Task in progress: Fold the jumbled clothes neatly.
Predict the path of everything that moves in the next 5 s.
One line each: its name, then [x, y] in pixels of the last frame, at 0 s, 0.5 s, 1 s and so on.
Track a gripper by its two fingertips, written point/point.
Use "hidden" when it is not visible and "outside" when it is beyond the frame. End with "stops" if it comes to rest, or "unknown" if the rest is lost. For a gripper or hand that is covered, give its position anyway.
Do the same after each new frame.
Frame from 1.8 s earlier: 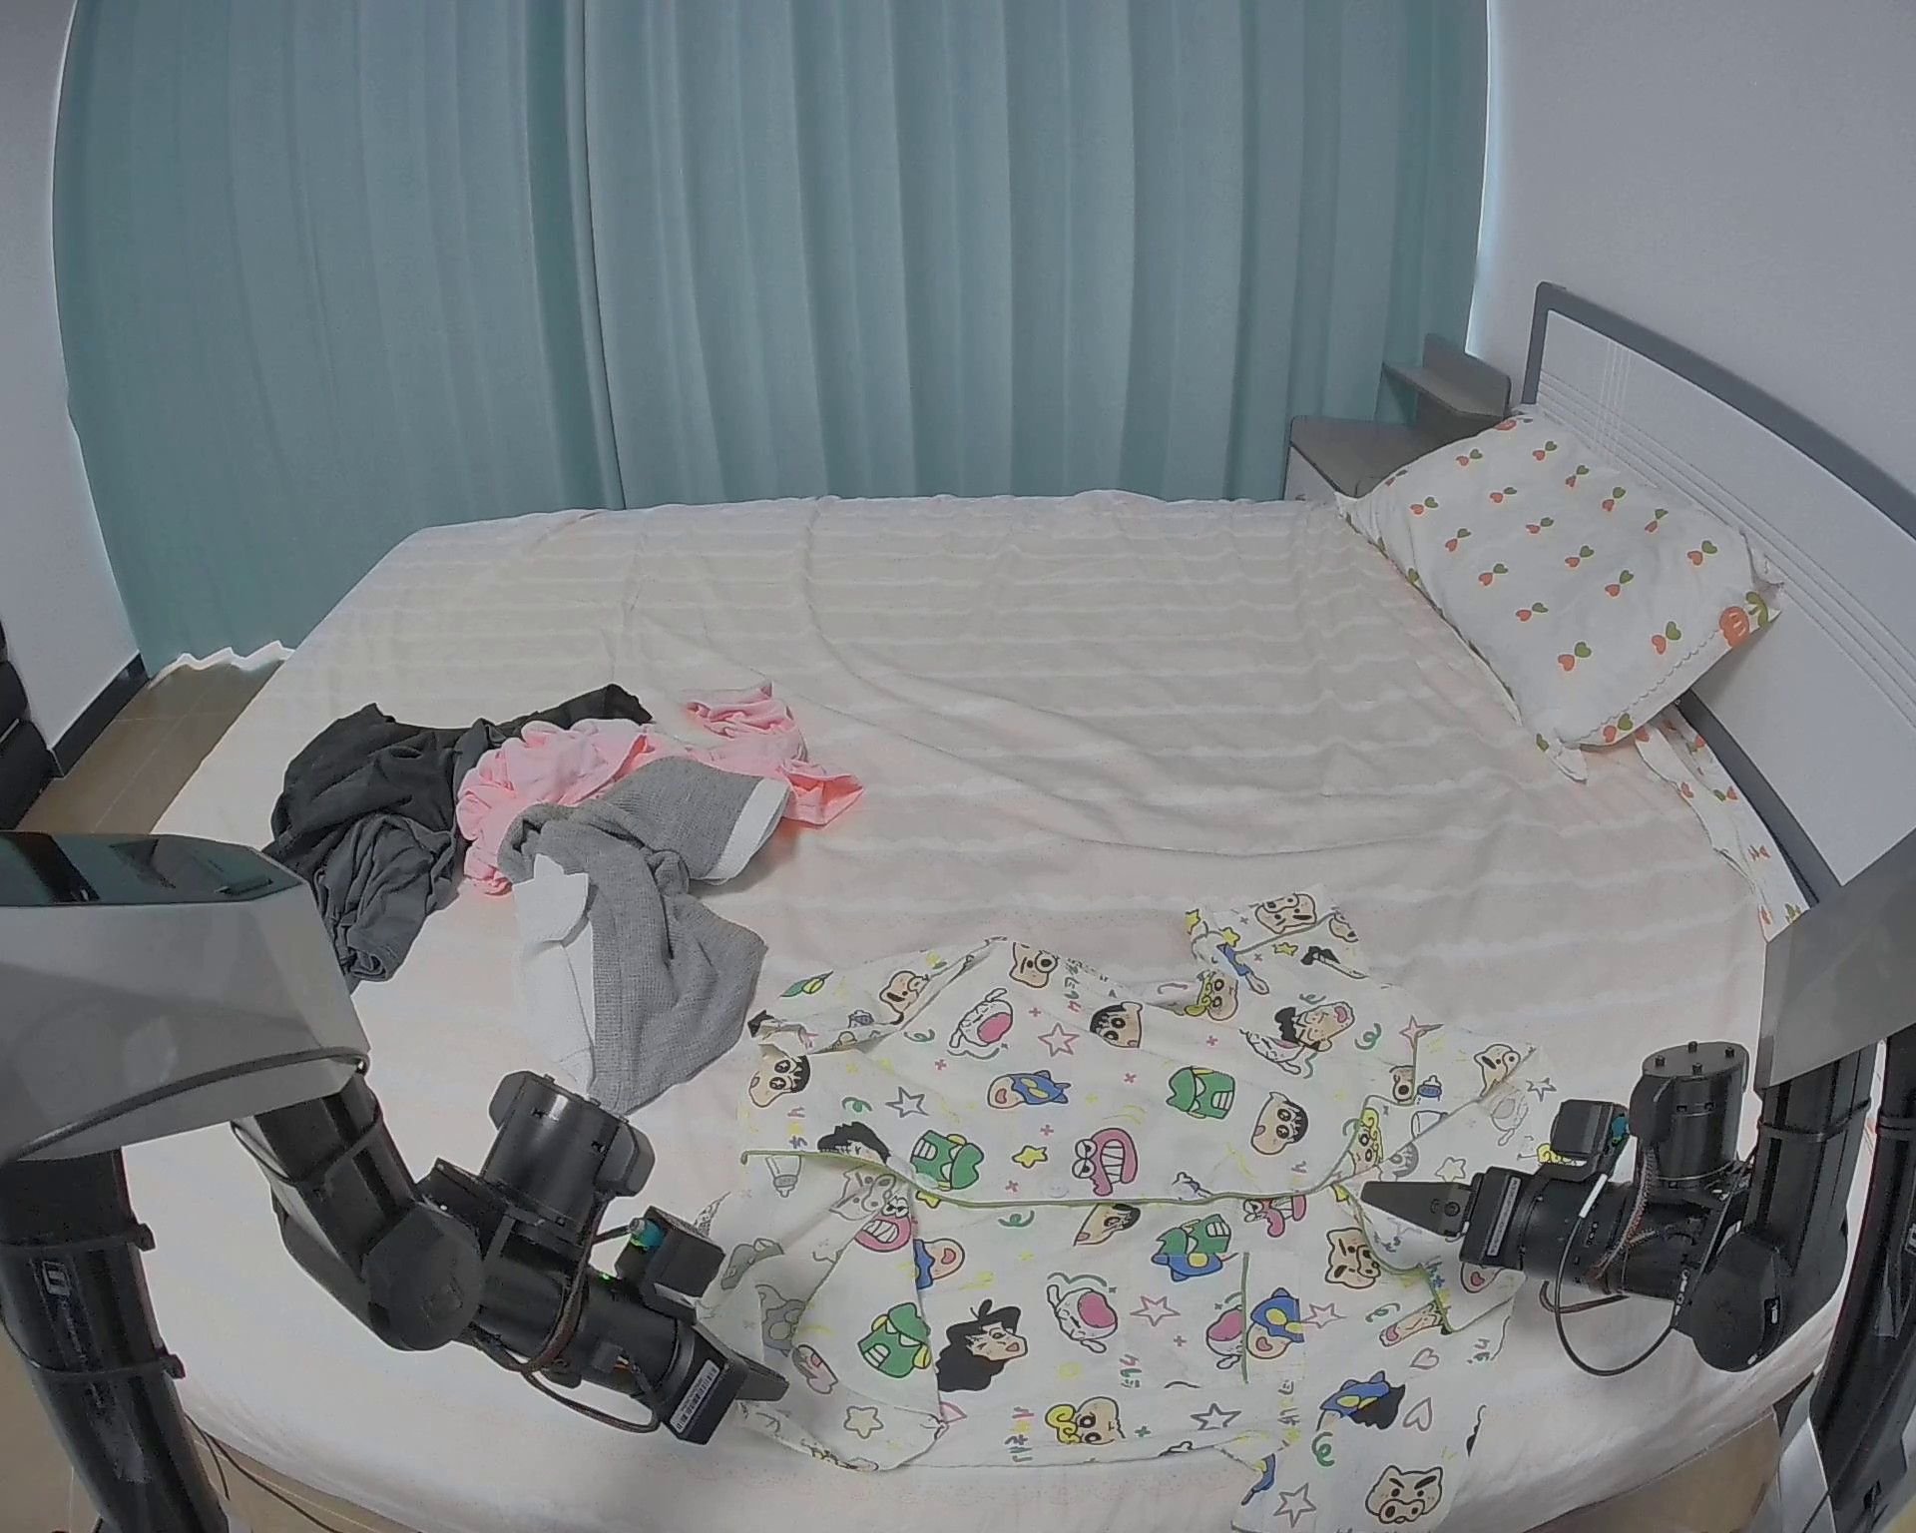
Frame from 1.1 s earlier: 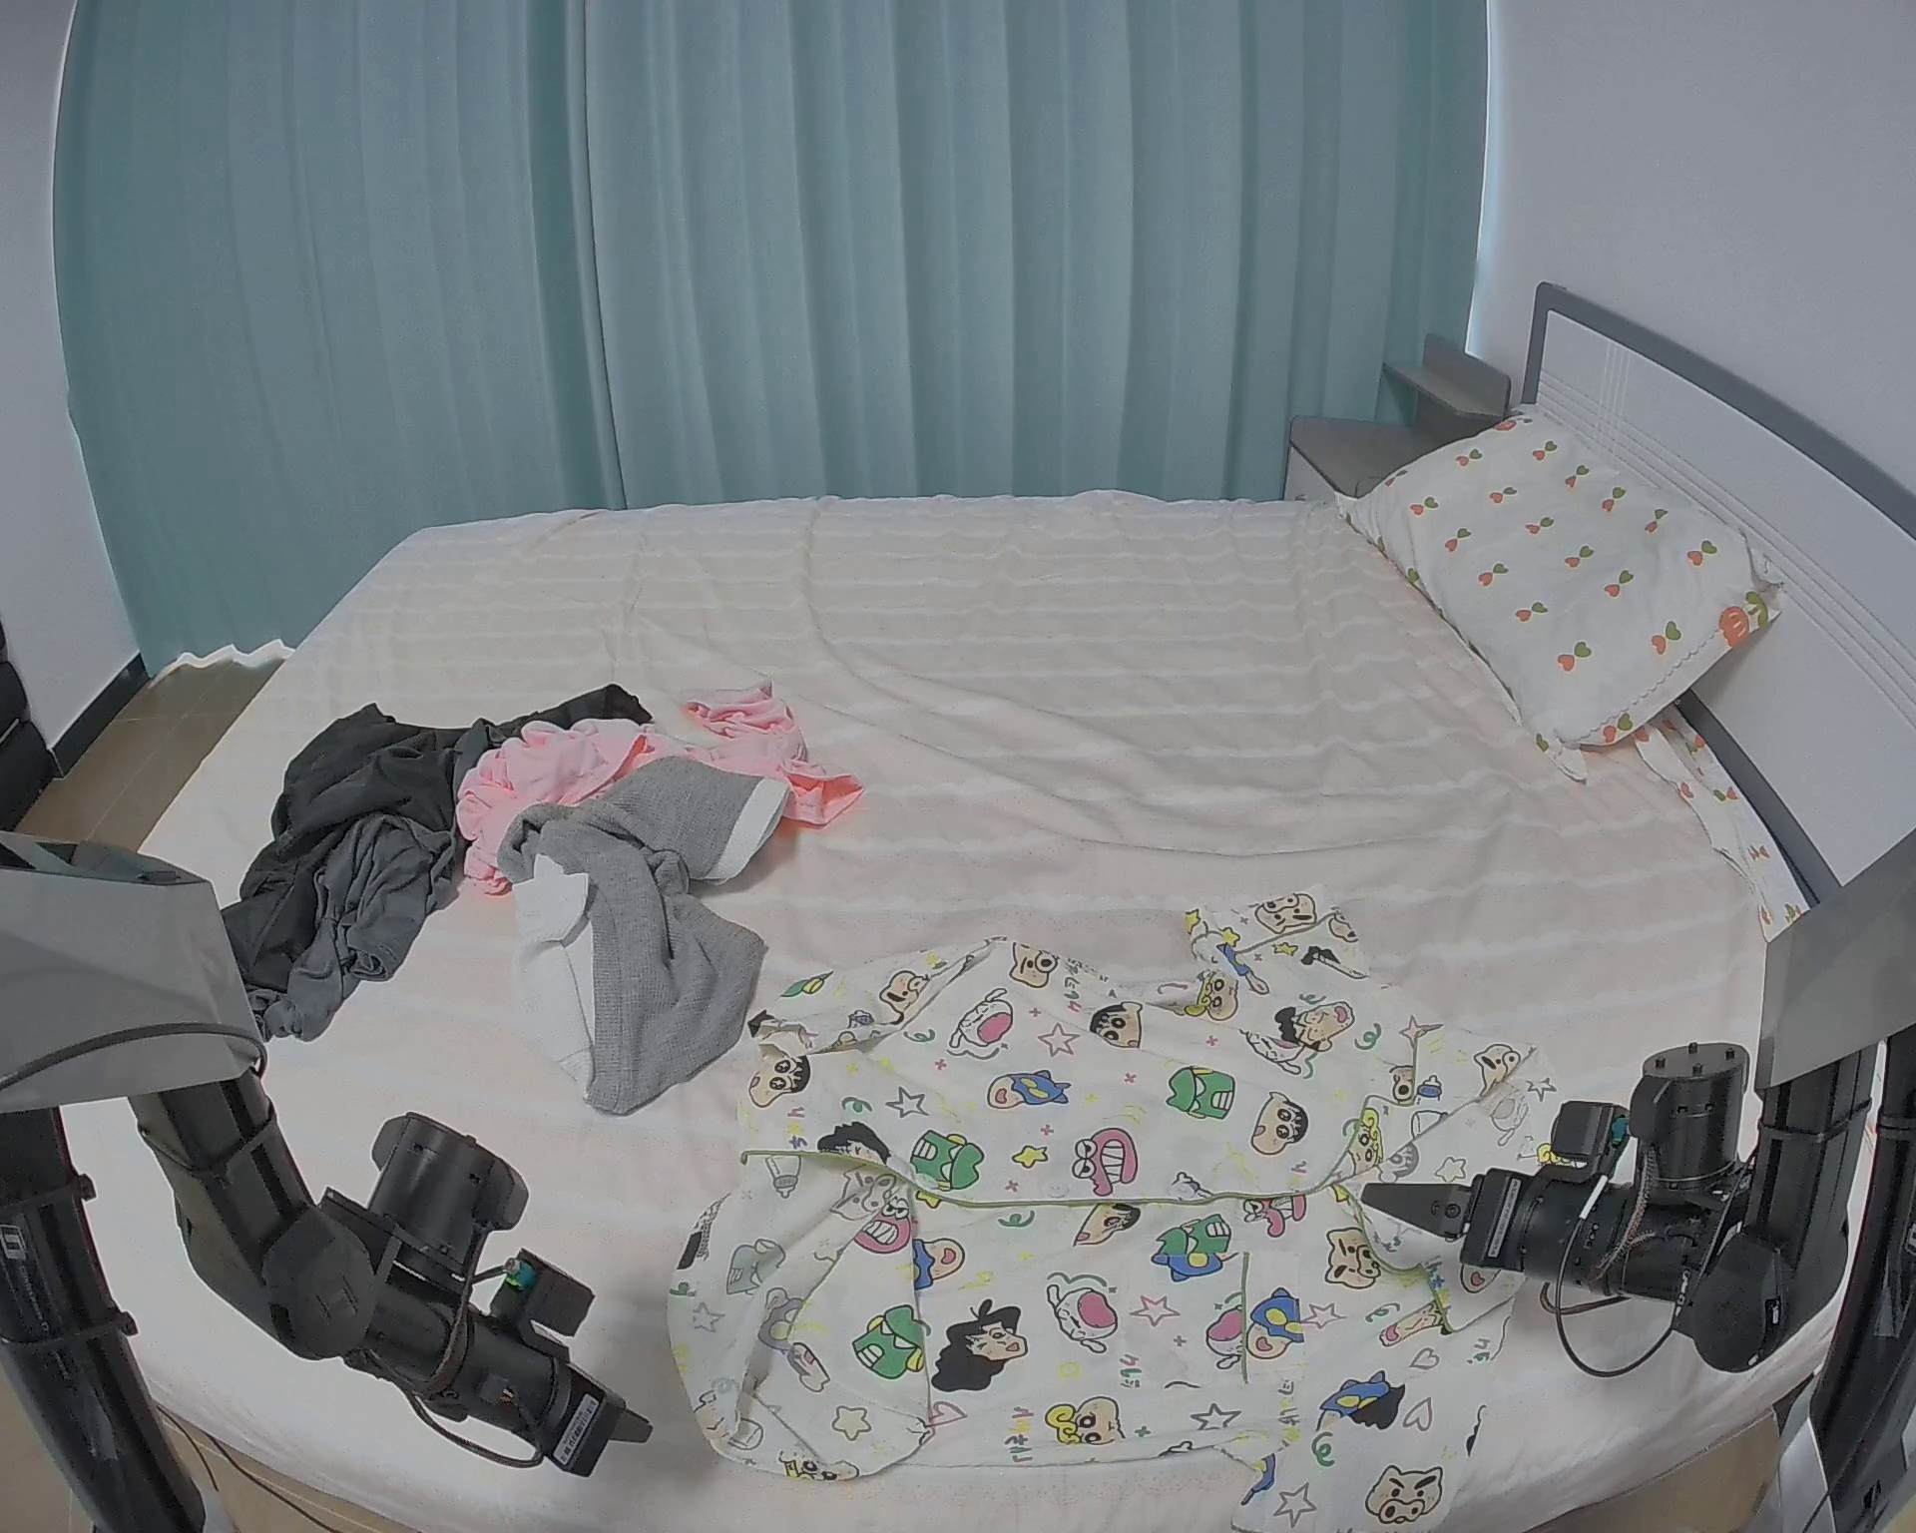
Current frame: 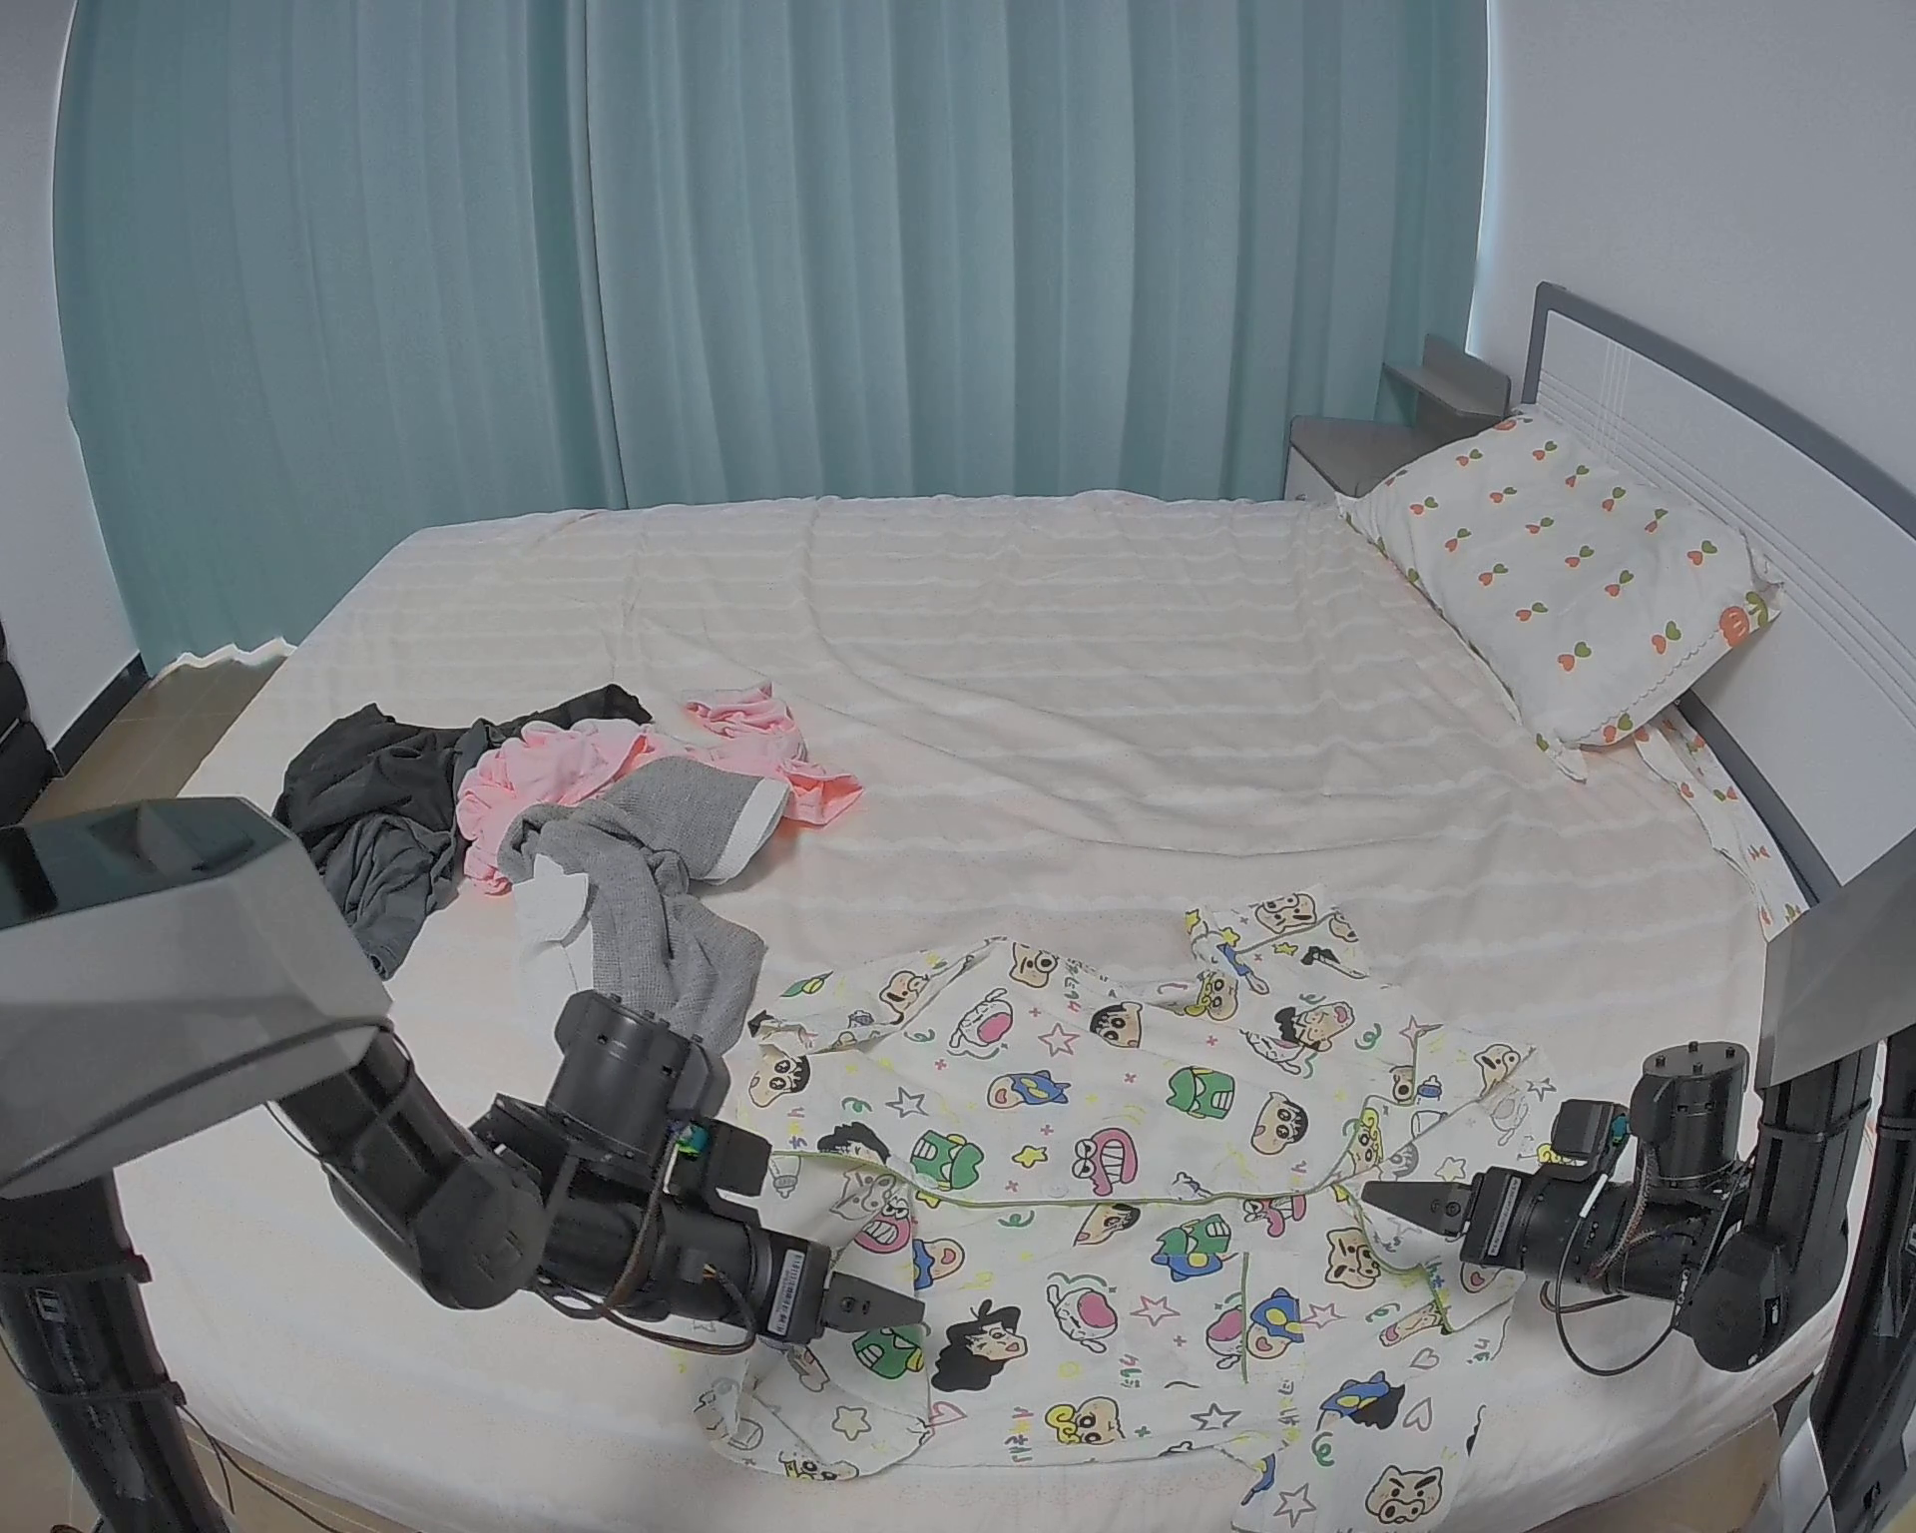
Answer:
robot's left gripper: [788, 1275]/[919, 1314] [789, 1294]/[913, 1360] [782, 1313]/[906, 1377] [831, 1347]/[843, 1353] [814, 1343]/[821, 1347] [757, 1293]/[877, 1348] [807, 1302]/[849, 1316] [810, 1308]/[815, 1309] [755, 1288]/[885, 1334] [817, 1318]/[823, 1320] [808, 1295]/[814, 1297]

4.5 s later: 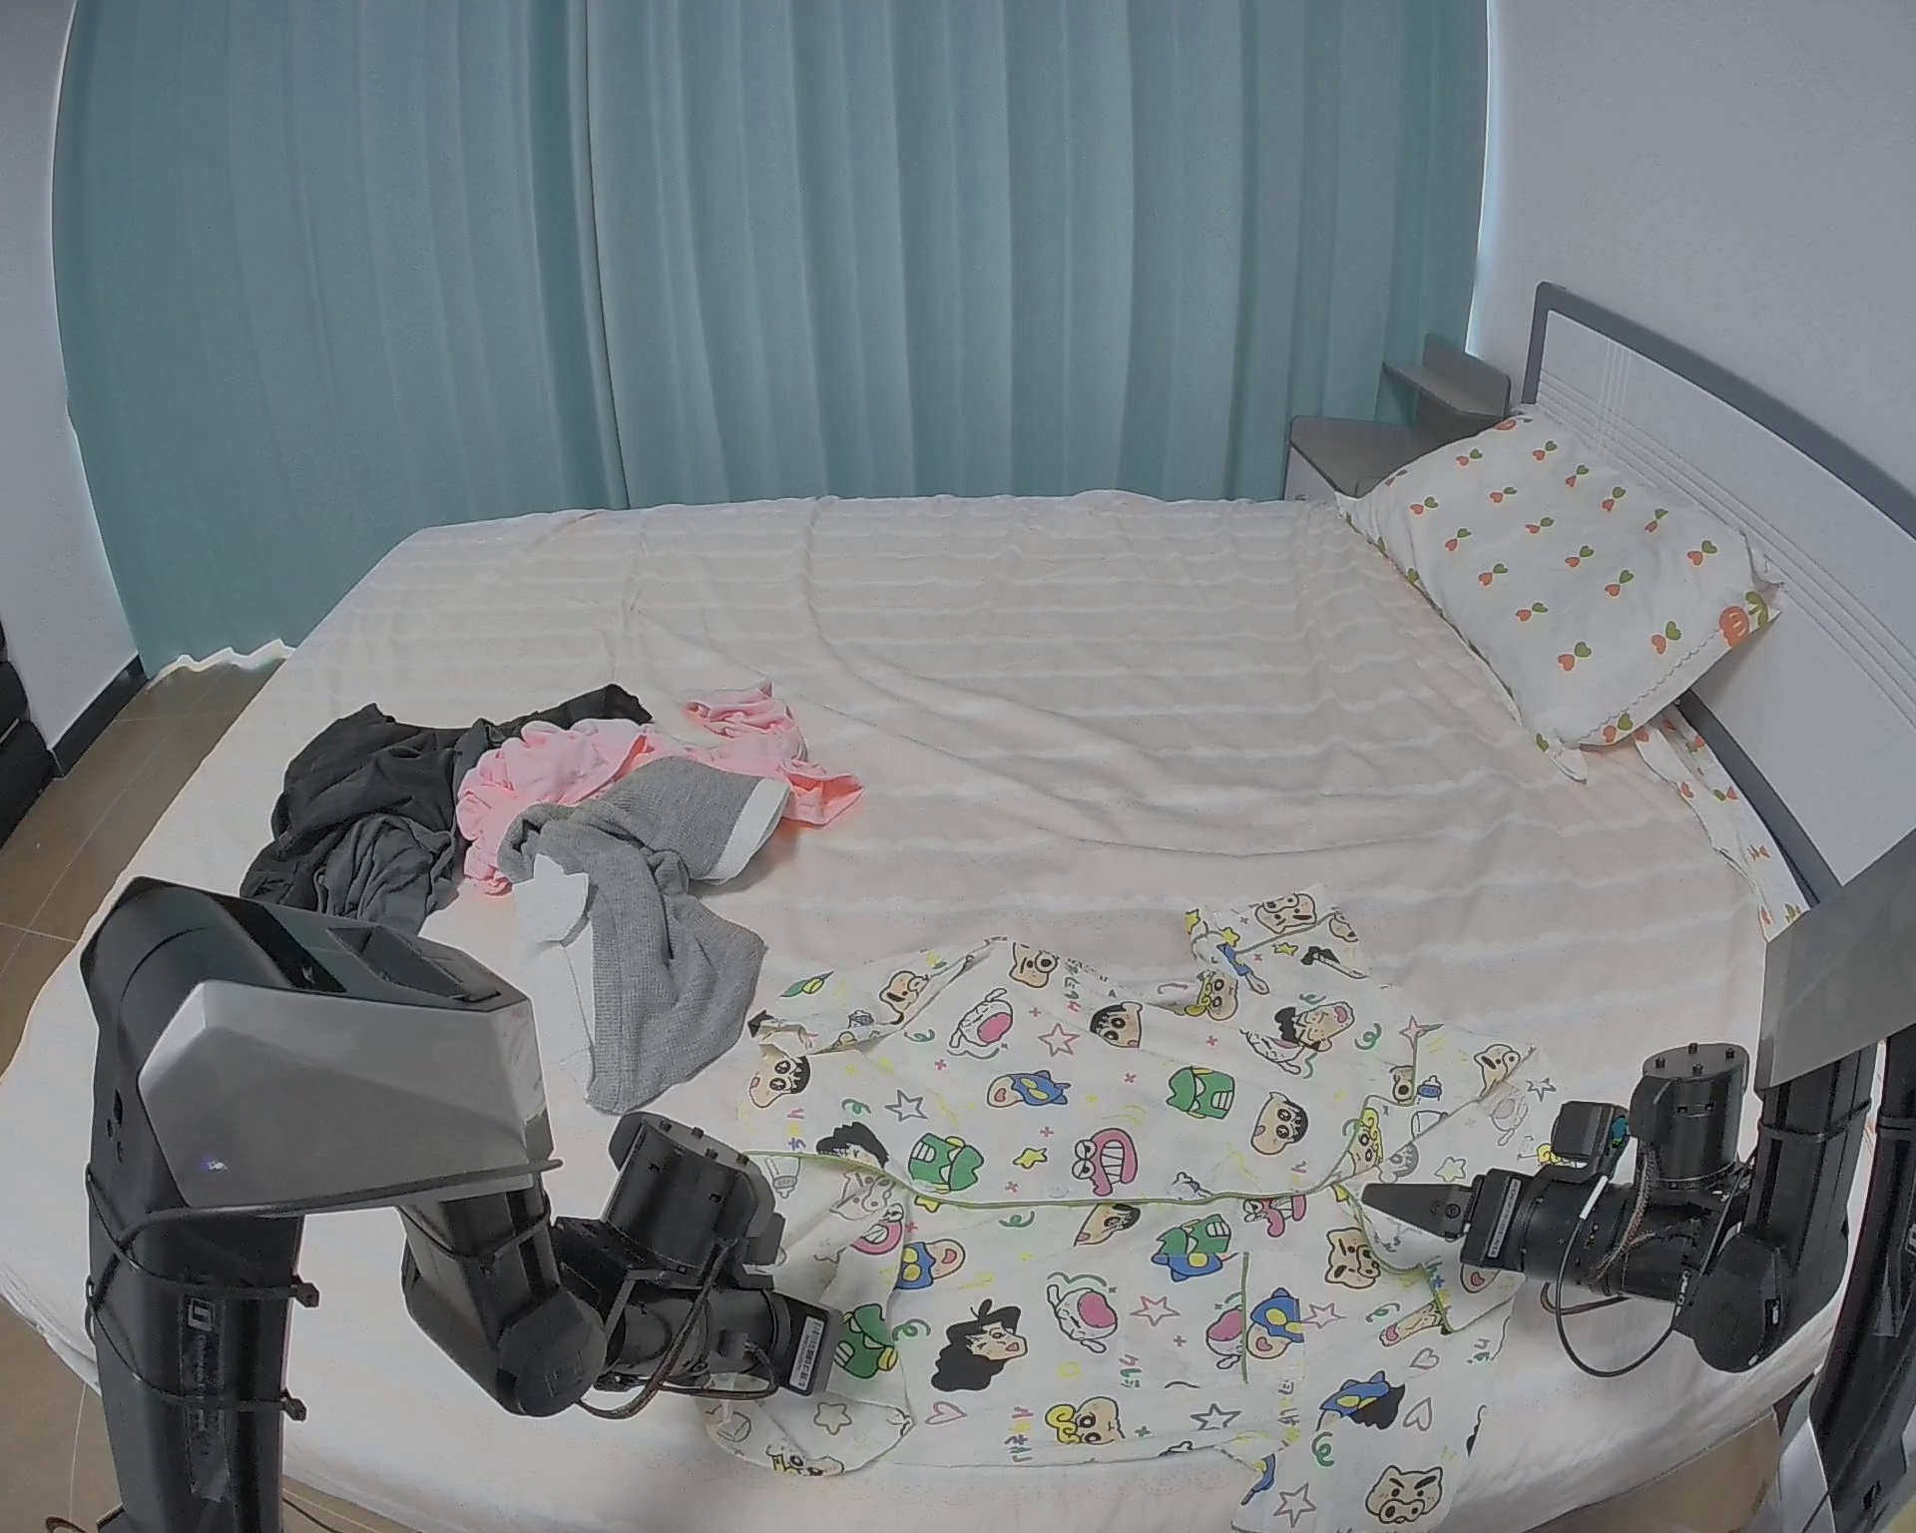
robot's left gripper: [817, 1318]/[823, 1320] [808, 1295]/[814, 1297] [782, 1263]/[791, 1266] [721, 1248]/[856, 1289] [760, 1307]/[896, 1357] [801, 1372]/[951, 1393] [790, 1347]/[944, 1368] [841, 1357]/[849, 1358] [805, 1367]/[868, 1370] [773, 1353]/[929, 1357] [863, 1340]/[884, 1340]
robot's right gripper: [1370, 1191]/[1453, 1208] [1370, 1192]/[1453, 1209] [1354, 1233]/[1441, 1240] [1308, 1341]/[1418, 1312] [1315, 1367]/[1430, 1328] [1316, 1373]/[1431, 1334] stops

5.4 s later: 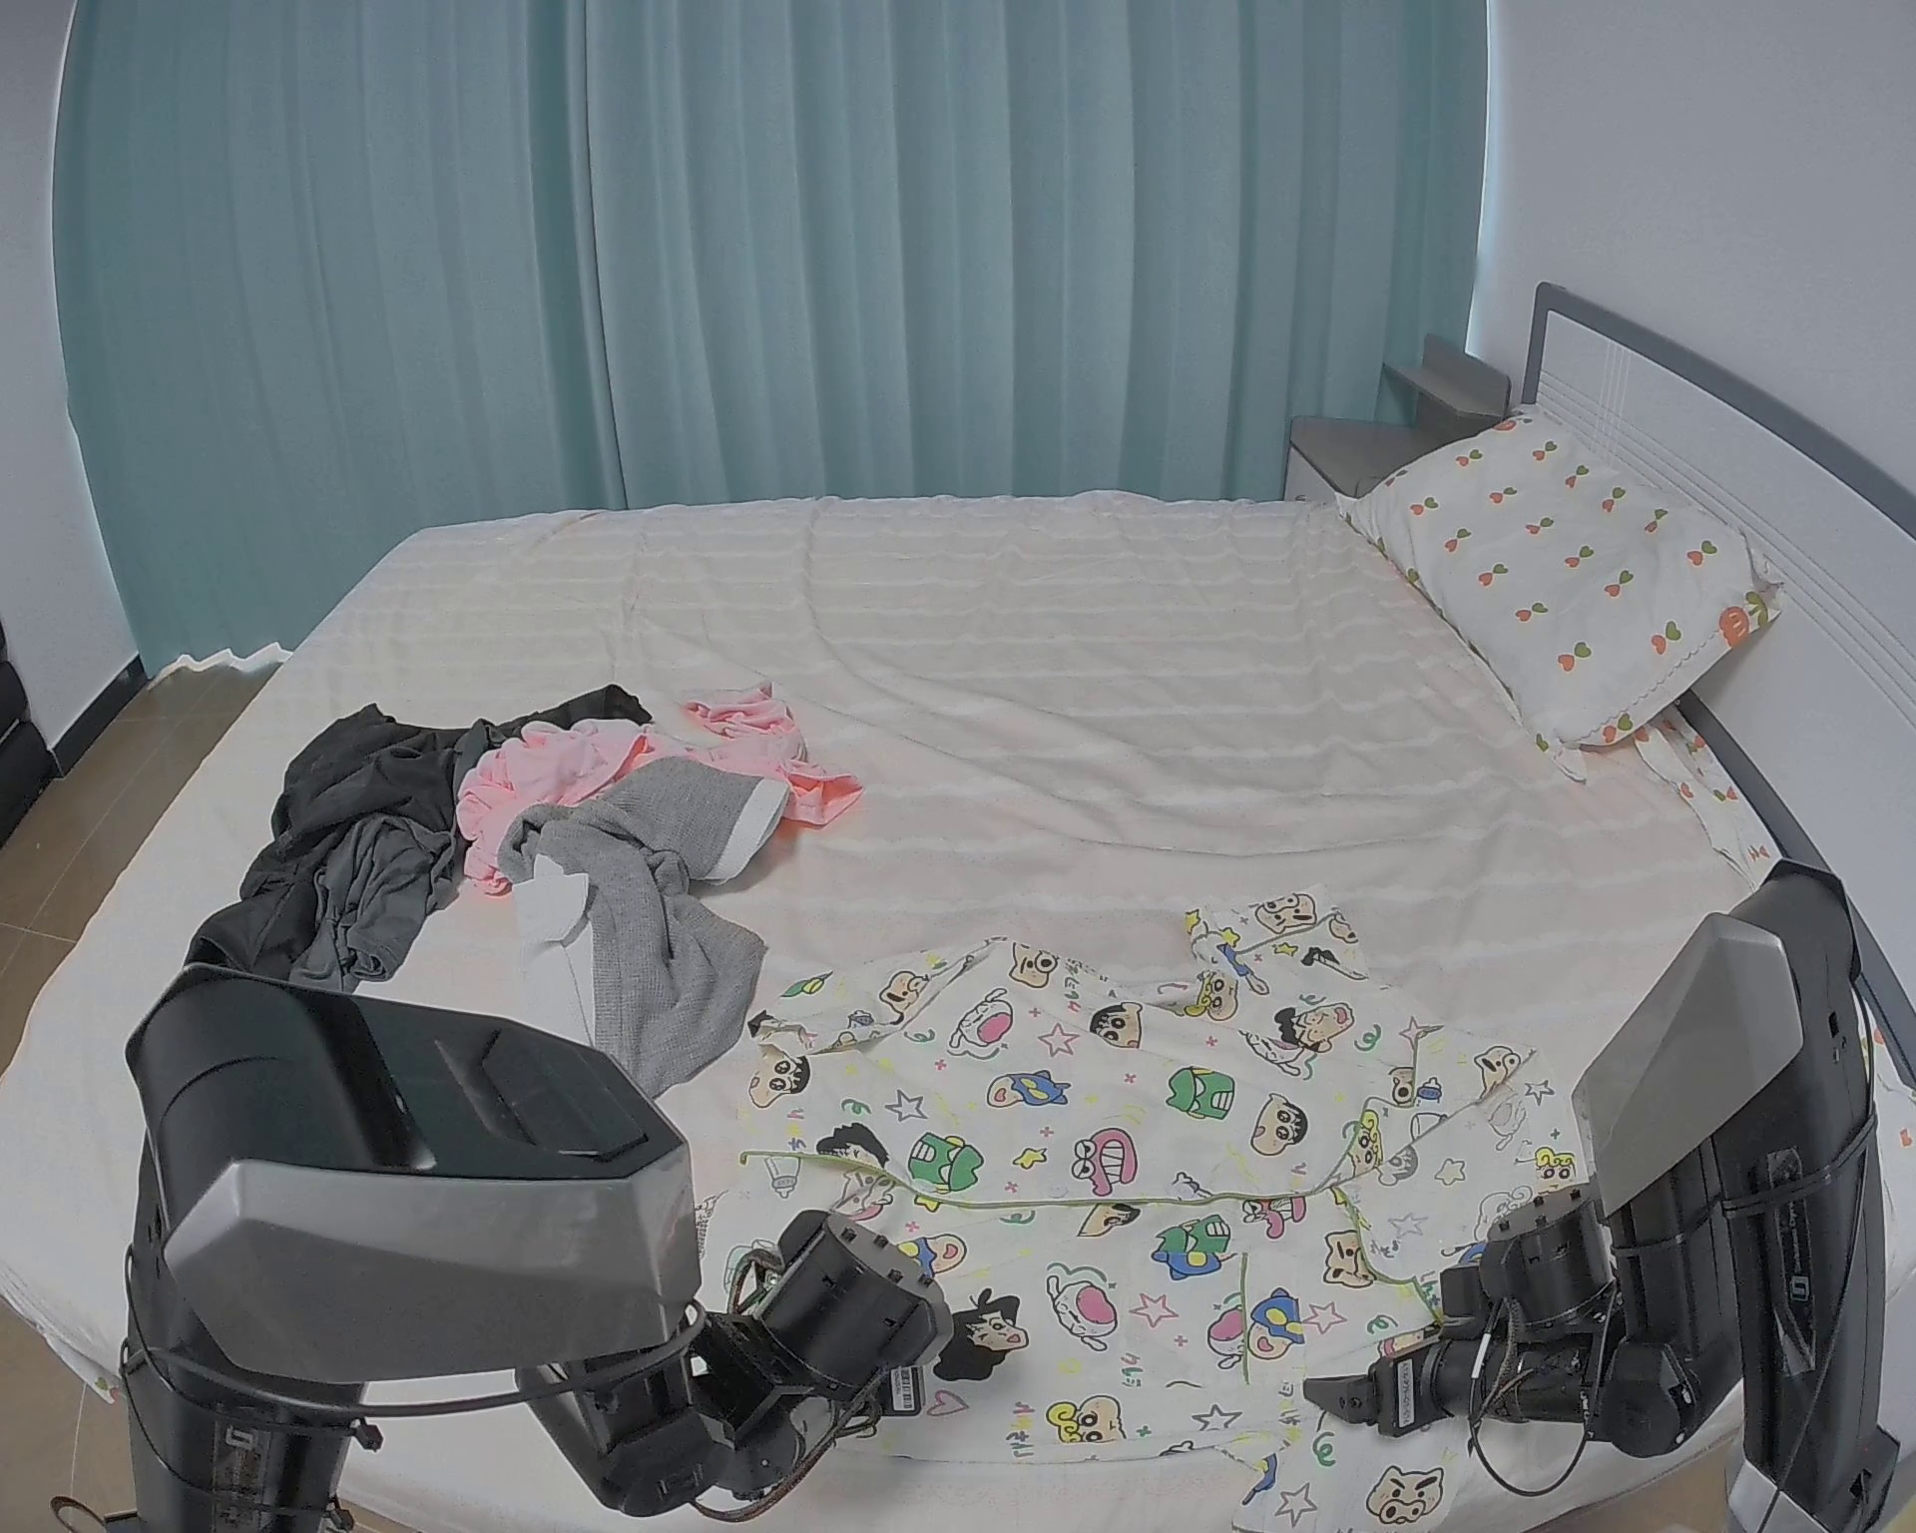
white cartoon-print pajama shirt: [1129, 1204] [1129, 1204] [1126, 1204] [1120, 1204] [1114, 1204] [1114, 1204] [1114, 1204] [1111, 1183] [1108, 1163] [1106, 1131] [1103, 1110]
robot's left gripper: [842, 1334]/[849, 1334] [793, 1282]/[800, 1282] [701, 1253]/[708, 1254] [650, 1187]/[657, 1188] [648, 1162]/[654, 1163] [646, 1169]/[665, 1171] [570, 1195]/[701, 1186] [564, 1241]/[671, 1181] [600, 1260]/[703, 1195] [602, 1271]/[707, 1207] [601, 1276]/[706, 1212]
robot's right gripper: [1316, 1385]/[1432, 1344] [1316, 1385]/[1432, 1344] [1316, 1388]/[1432, 1346] [1316, 1389]/[1432, 1346] [1319, 1387]/[1435, 1345] [1320, 1384]/[1437, 1343] [1325, 1347]/[1444, 1311] [1357, 1281]/[1478, 1251] [1353, 1285]/[1471, 1254] [1351, 1303]/[1469, 1269] [1347, 1322]/[1465, 1287]

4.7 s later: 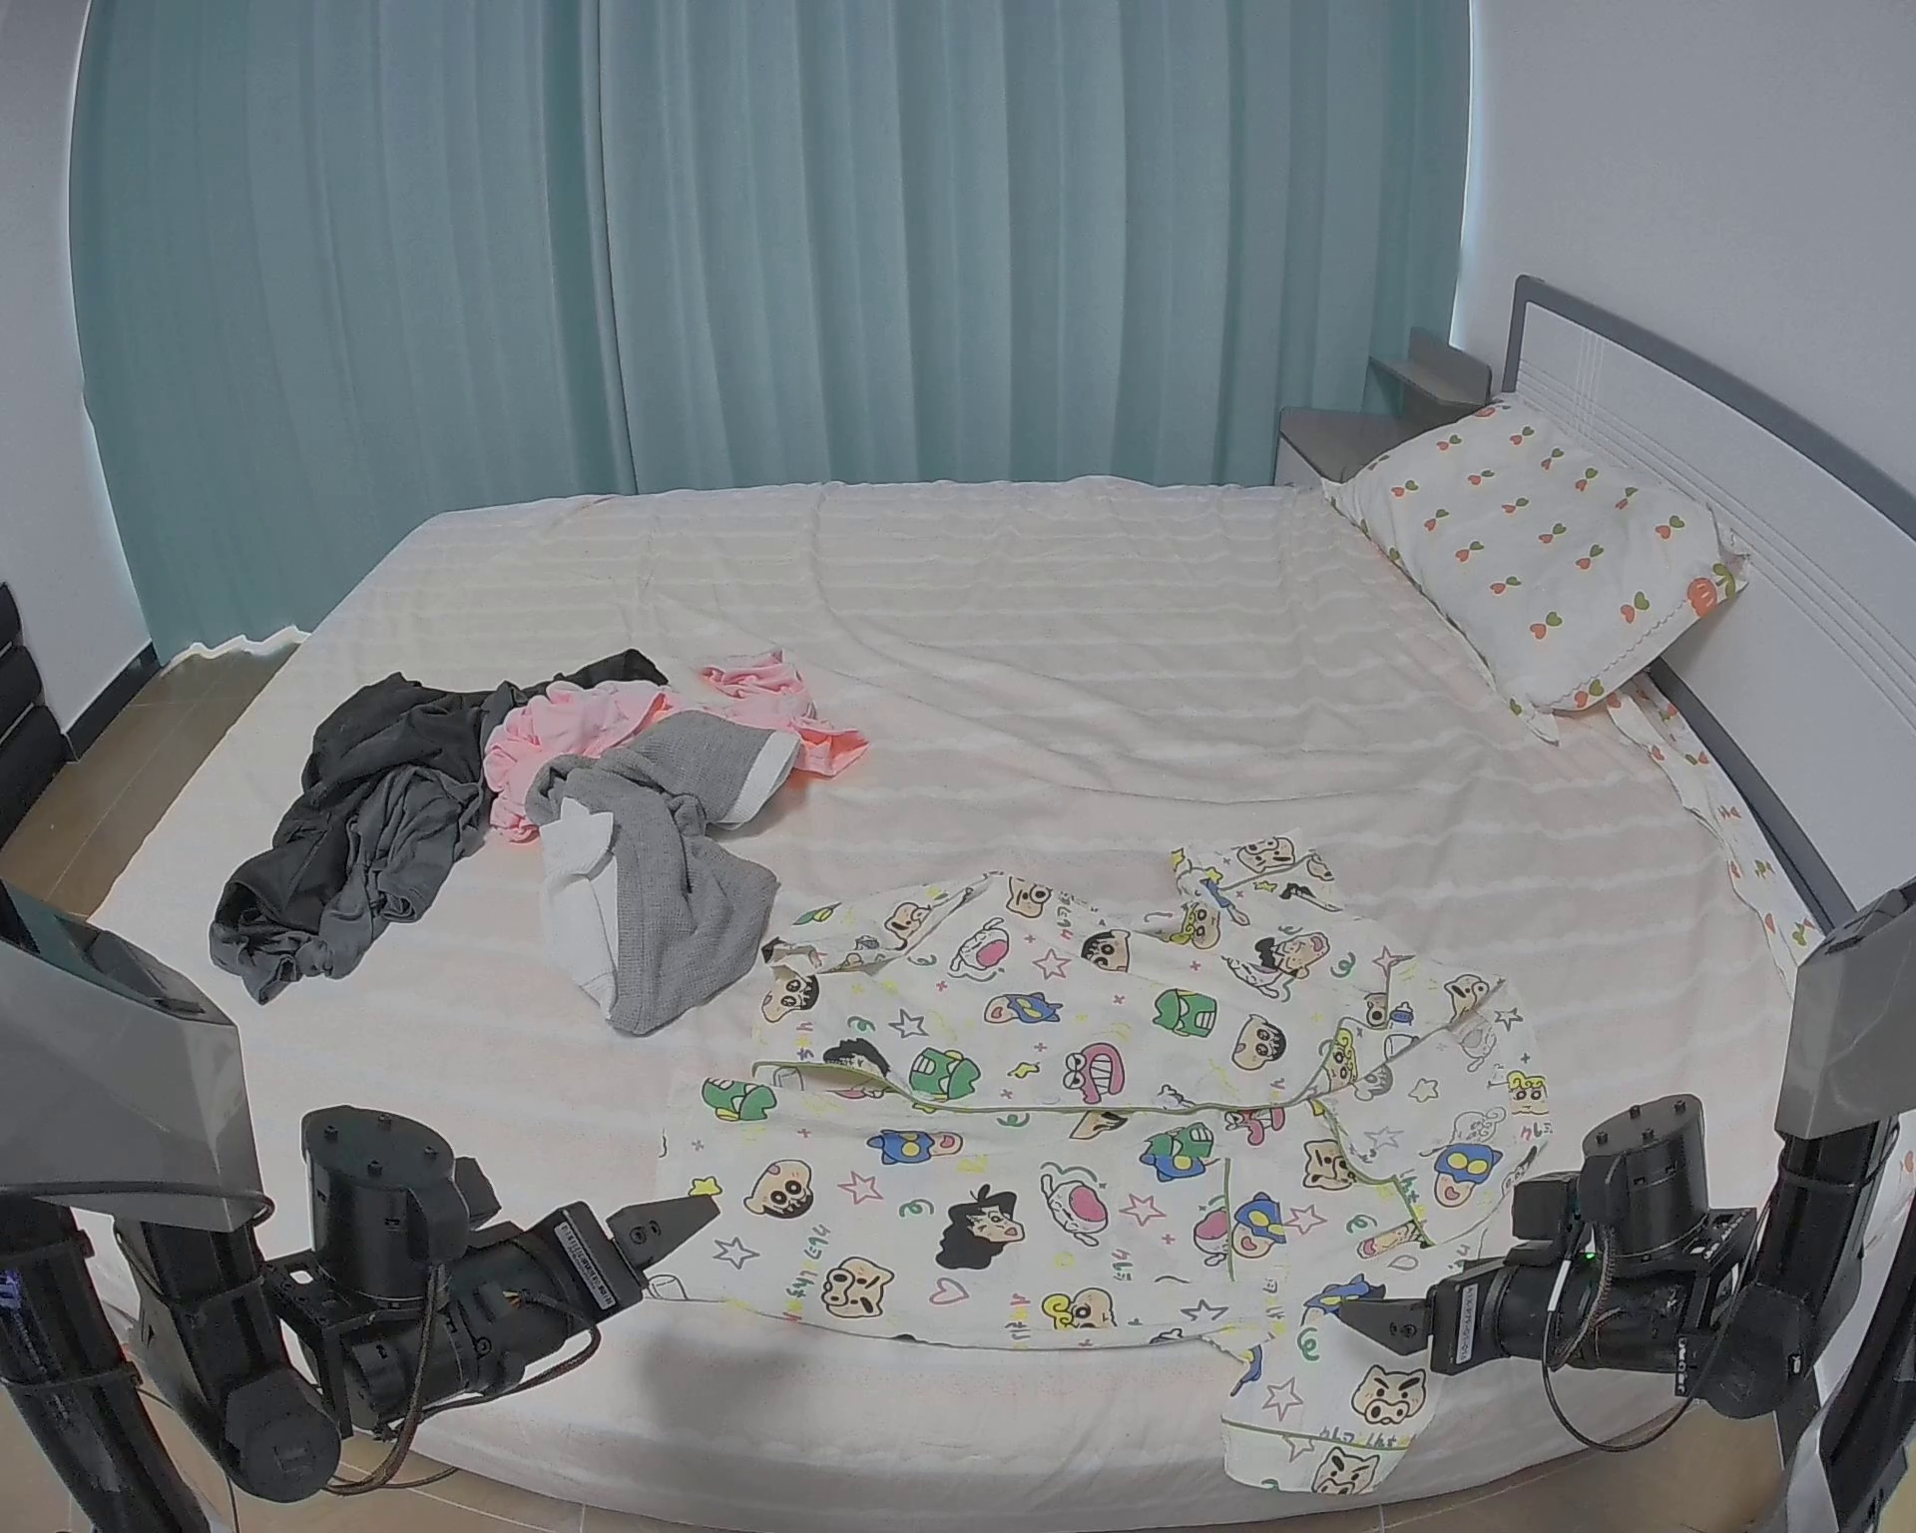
white cartoon-print pajama shirt: [1105, 1117] [1102, 1105] [1099, 1067] [1099, 1060] [1099, 1060] [1103, 1061] [1109, 1062] [1112, 1091] [1114, 1138] [1116, 1185] [1117, 1205]
robot's right gripper: [1349, 1307]/[1467, 1272] [1342, 1315]/[1459, 1283] [1359, 1288]/[1458, 1274] [1349, 1269]/[1443, 1262] [1364, 1287]/[1403, 1282] [1426, 1312]/[1430, 1311] [1453, 1329]/[1457, 1327] [1418, 1302]/[1514, 1280] [1409, 1171]/[1511, 1156] [1412, 1153]/[1515, 1136] [1411, 1151]/[1515, 1134]

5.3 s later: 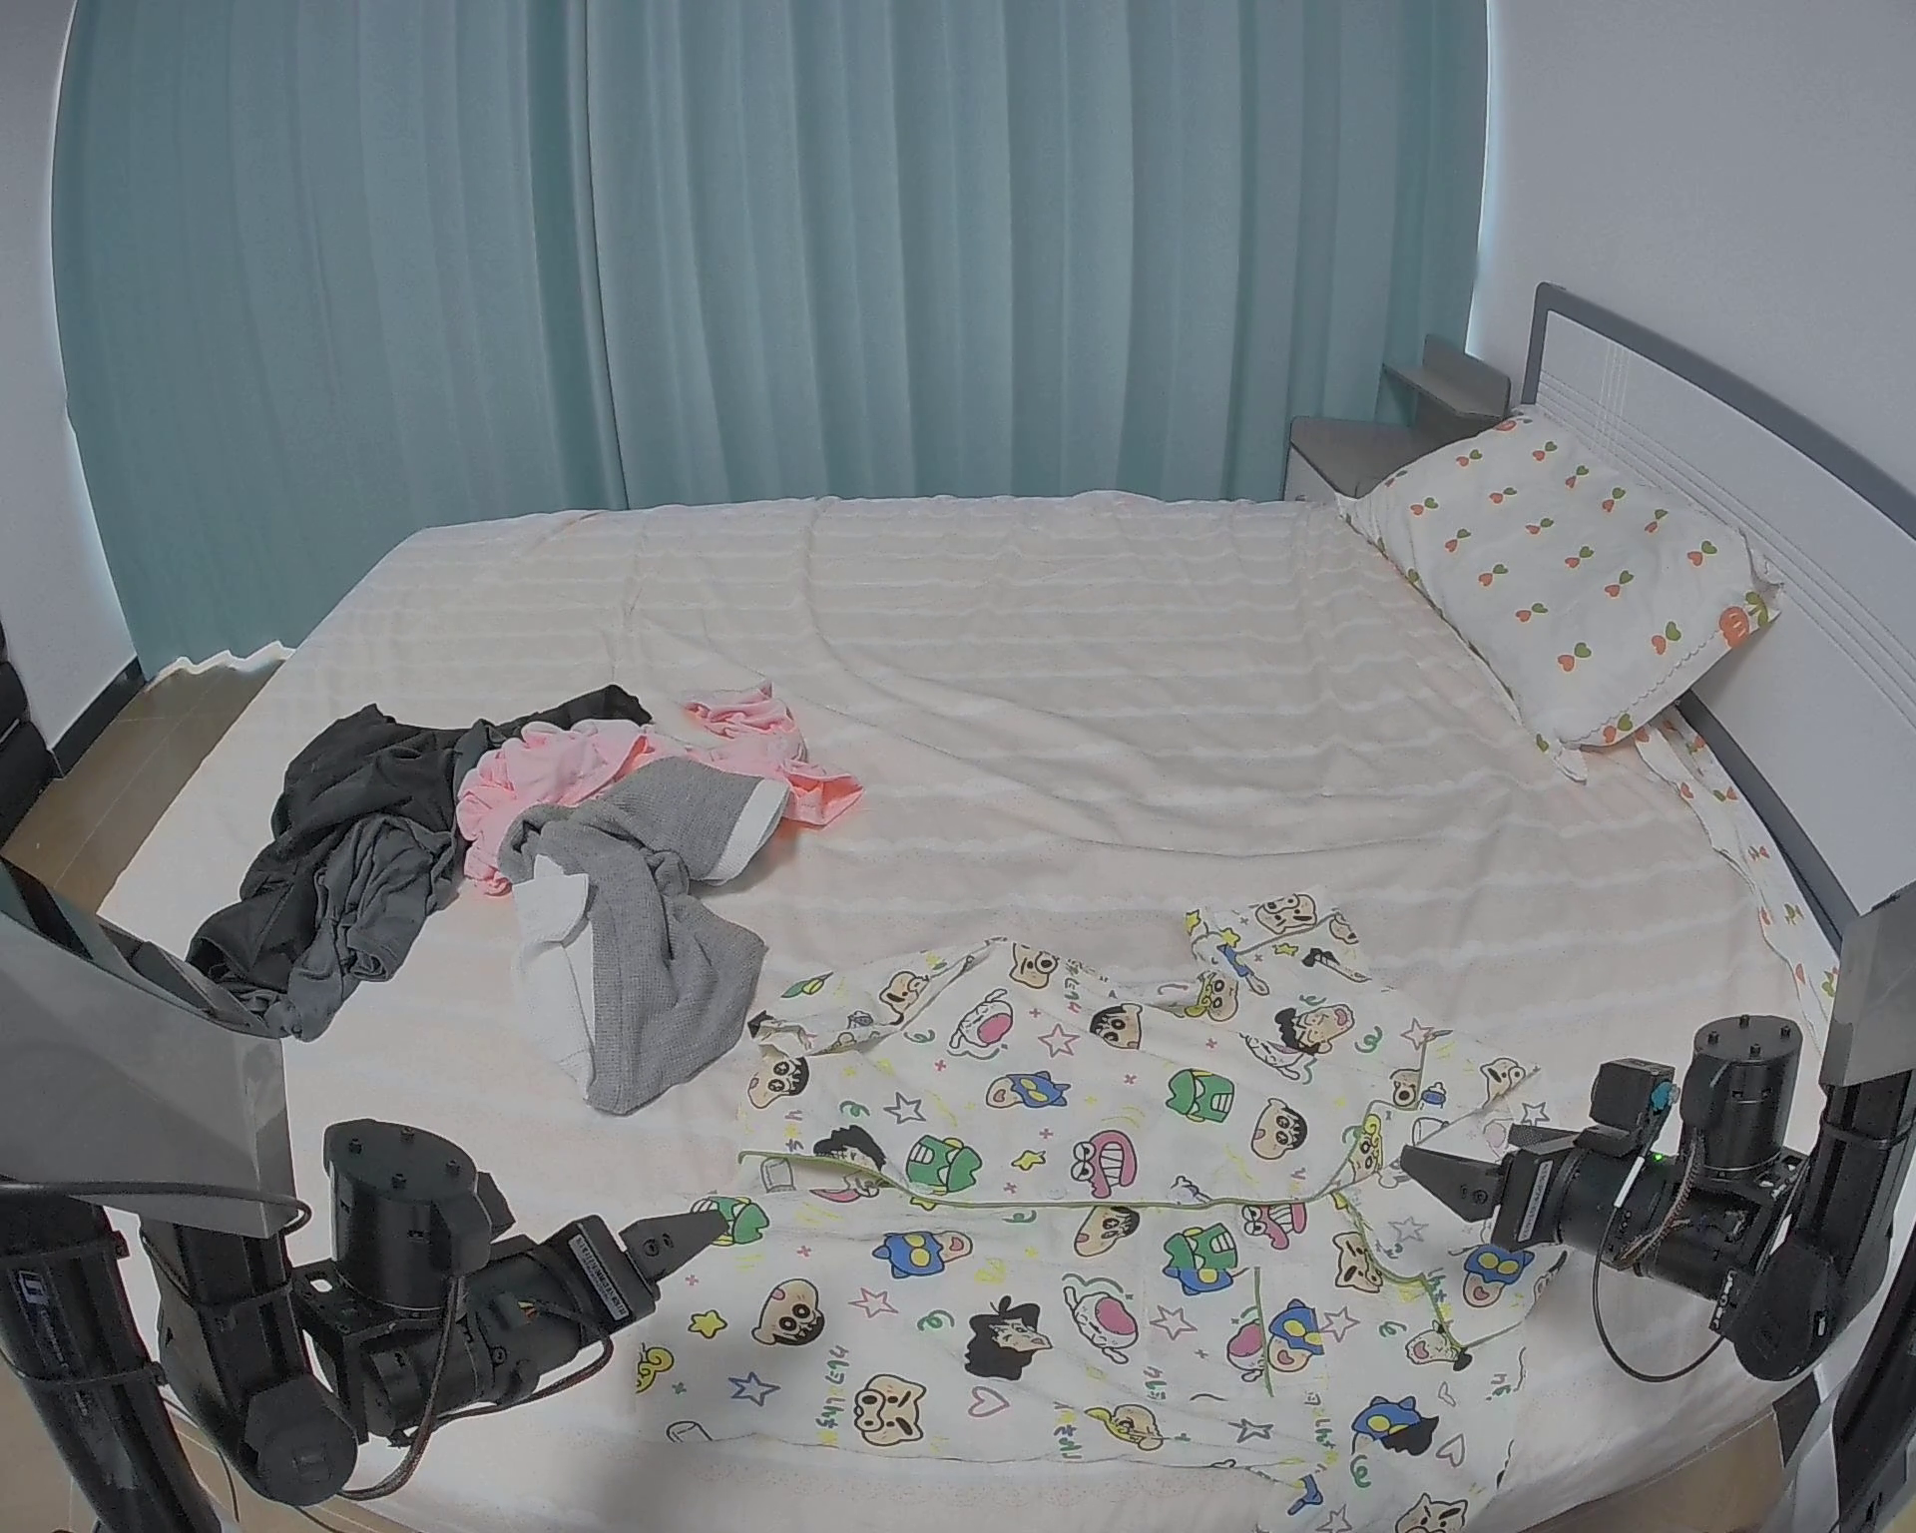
white cartoon-print pajama shirt: [1117, 1210] [1120, 1237] stops
robot's left gripper: [610, 1288]/[715, 1224] [615, 1263]/[719, 1200] [671, 1150]/[786, 1092] [756, 1075]/[872, 1015] [777, 1090]/[890, 1034] [787, 1070]/[899, 1015] [821, 1034]/[838, 1025] [756, 941]/[761, 938] [736, 918]/[741, 915] [725, 954]/[729, 951] [660, 1017]/[665, 1012]
robot's right gripper: [1409, 1153]/[1513, 1136] [1403, 1157]/[1507, 1138] [1390, 1166]/[1496, 1145] [1385, 1176]/[1490, 1154] [1380, 1186]/[1486, 1163] [1375, 1196]/[1483, 1173] [1373, 1198]/[1481, 1174] [1374, 1197]/[1482, 1174] [1372, 1202]/[1480, 1178] [1378, 1189]/[1485, 1171] [1384, 1003]/[1483, 1016]

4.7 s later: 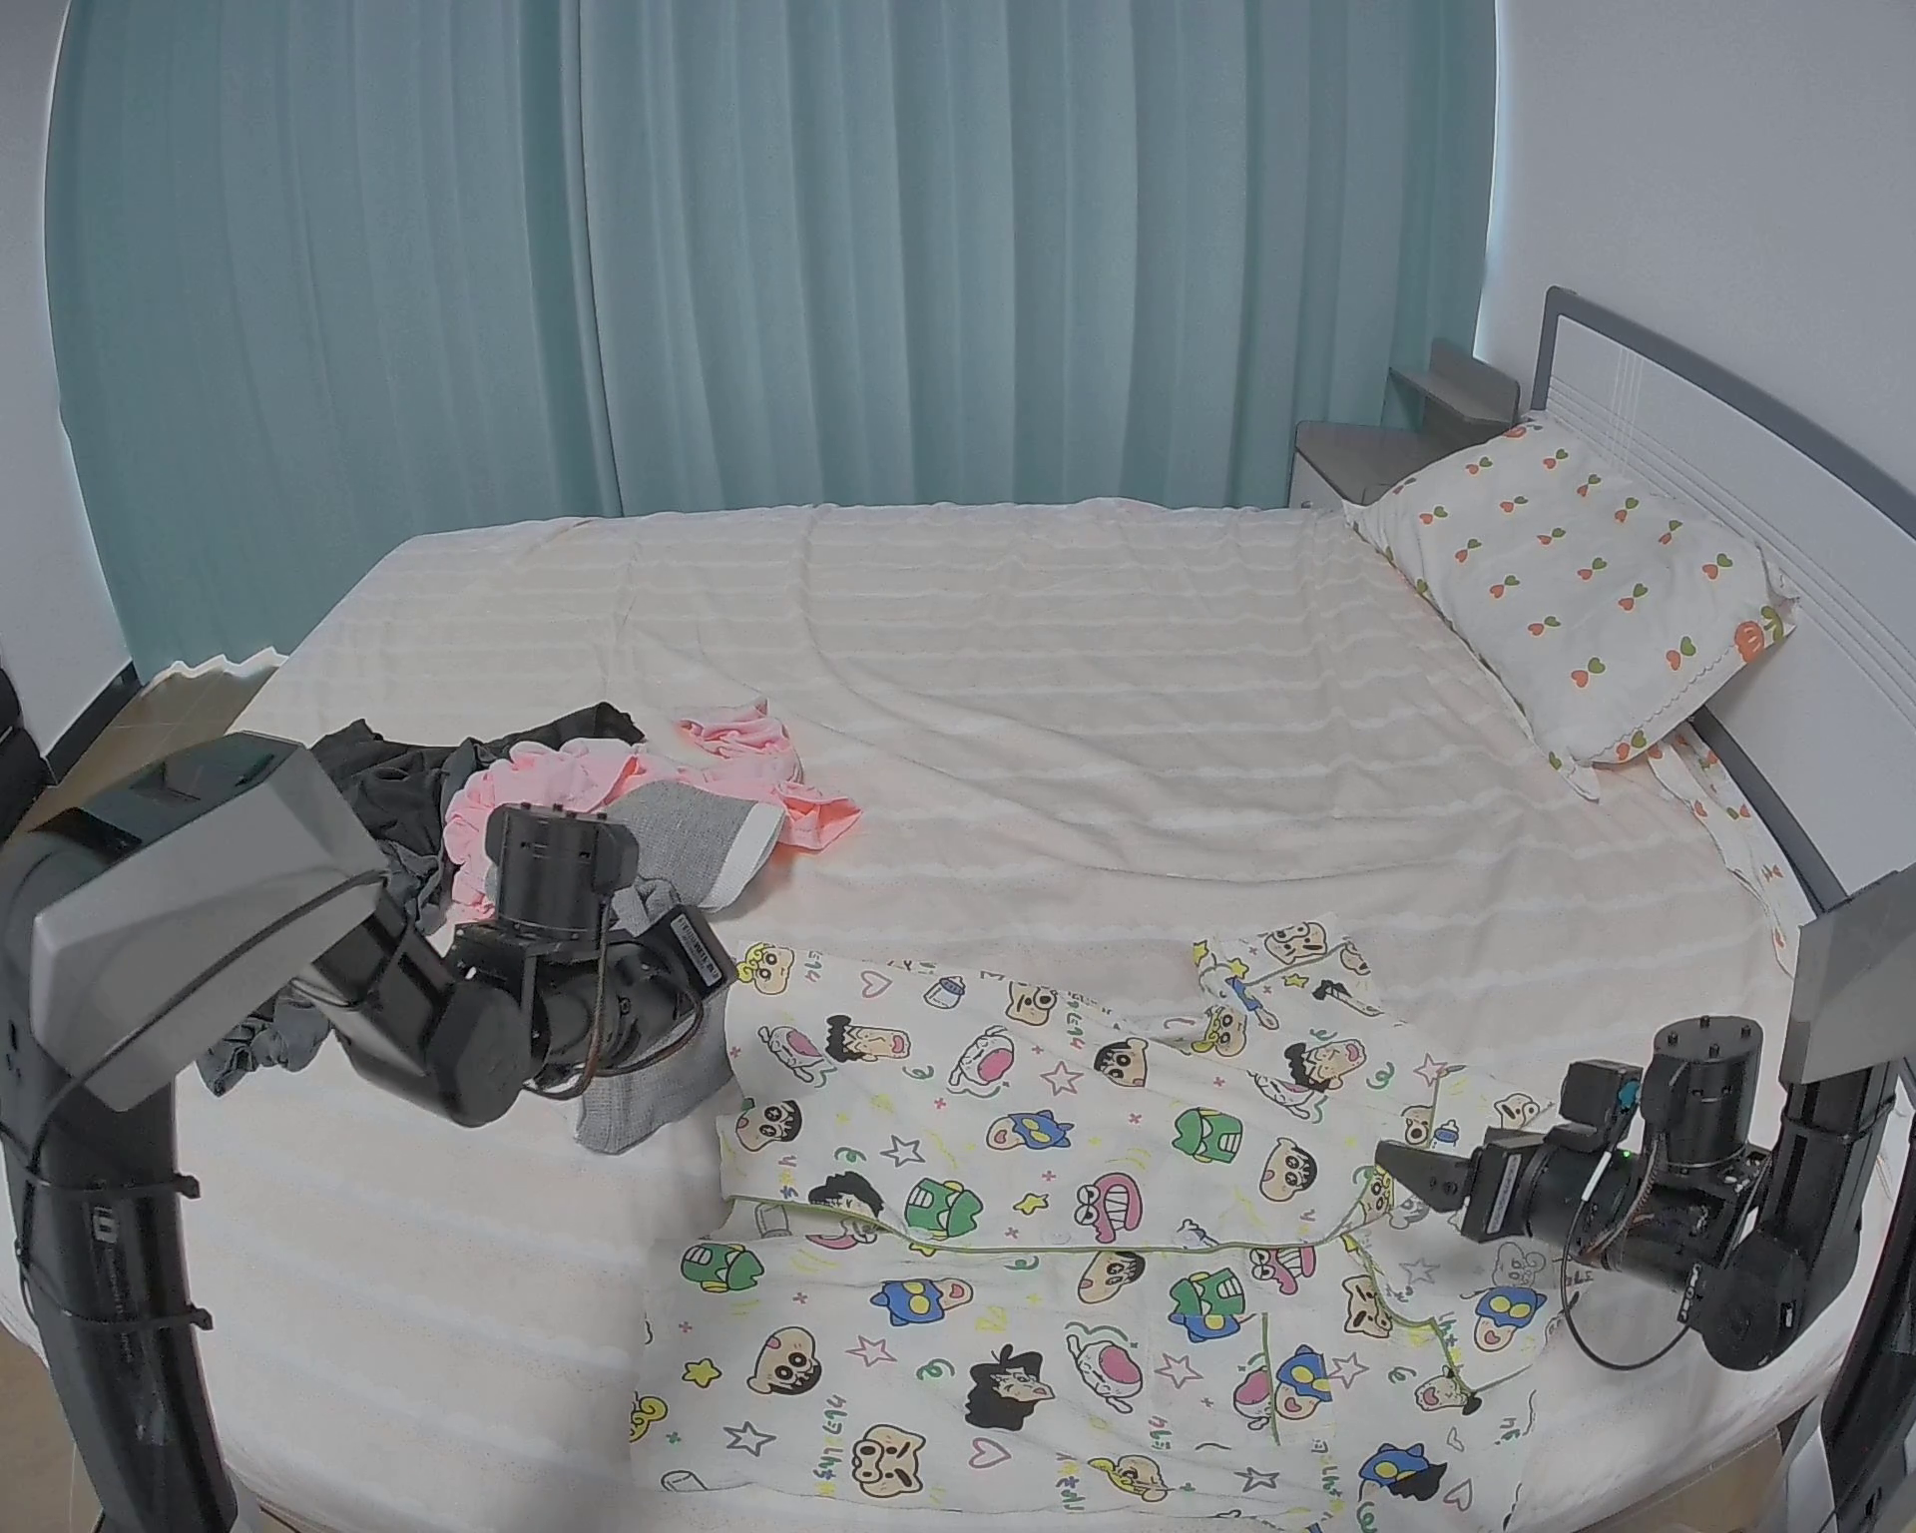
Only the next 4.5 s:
white cartoon-print pajama shirt: [1114, 1240] [1114, 1240] [1114, 1240] [1114, 1239] [1115, 1236] [1117, 1234] [1123, 1225] [1123, 1225] [1119, 1210] [1117, 1201]
robot's left gripper: [702, 986]/[707, 982] [647, 1046]/[651, 1041] [635, 1106]/[639, 1101] [640, 1141]/[643, 1136] [643, 1149]/[646, 1145] [643, 1153]/[647, 1149] [643, 1153]/[646, 1149] [643, 1151]/[647, 1147] [654, 1159]/[657, 1154] [669, 1184]/[673, 1180]
robot's right gripper: [1387, 1131]/[1491, 1124] [1370, 929]/[1468, 951] [1340, 903]/[1430, 938] [1309, 960]/[1390, 1001] [1325, 985]/[1335, 990] [1355, 917]/[1359, 919] [1380, 899]/[1384, 902] [1368, 859]/[1416, 903] [1383, 901]/[1457, 969] [1394, 992]/[1471, 1067]

